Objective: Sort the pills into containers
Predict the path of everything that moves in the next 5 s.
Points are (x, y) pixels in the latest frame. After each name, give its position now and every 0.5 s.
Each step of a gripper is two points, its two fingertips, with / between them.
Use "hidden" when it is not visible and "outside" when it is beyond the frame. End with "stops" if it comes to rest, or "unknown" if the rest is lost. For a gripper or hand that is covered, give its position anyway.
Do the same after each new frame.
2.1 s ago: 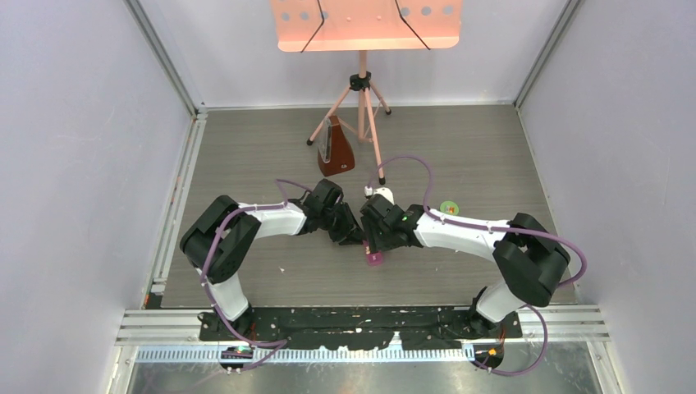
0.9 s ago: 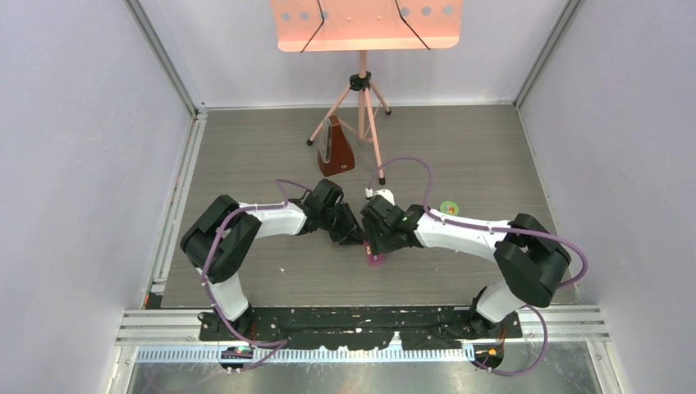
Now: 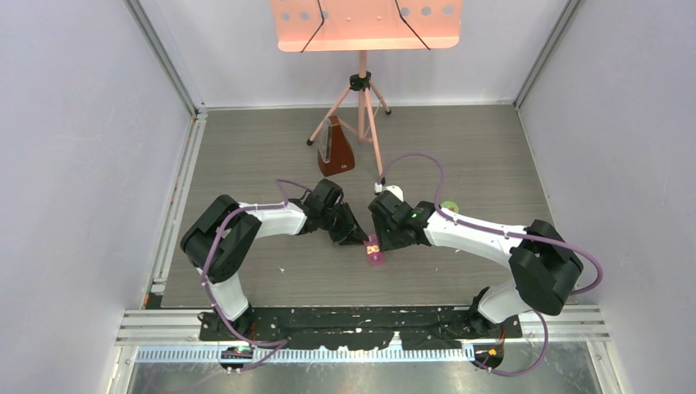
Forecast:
right gripper: (378, 248)/(383, 251) (376, 248)/(381, 251) (375, 249)/(380, 252) (375, 247)/(380, 250) (373, 248)/(378, 252) (376, 240)/(386, 243) (385, 237)/(396, 238) (382, 241)/(392, 243) (376, 247)/(388, 248) stops

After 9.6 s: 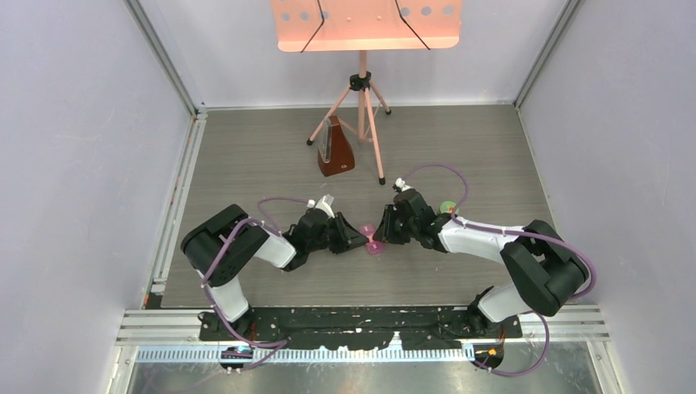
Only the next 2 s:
left gripper: (365, 243)/(369, 239) (365, 242)/(369, 238) (362, 241)/(369, 236) (358, 243)/(364, 239) (341, 237)/(357, 227)
right gripper: (373, 238)/(378, 242) (373, 237)/(378, 241) (374, 238)/(383, 241) (375, 240)/(386, 242) (381, 226)/(390, 232)

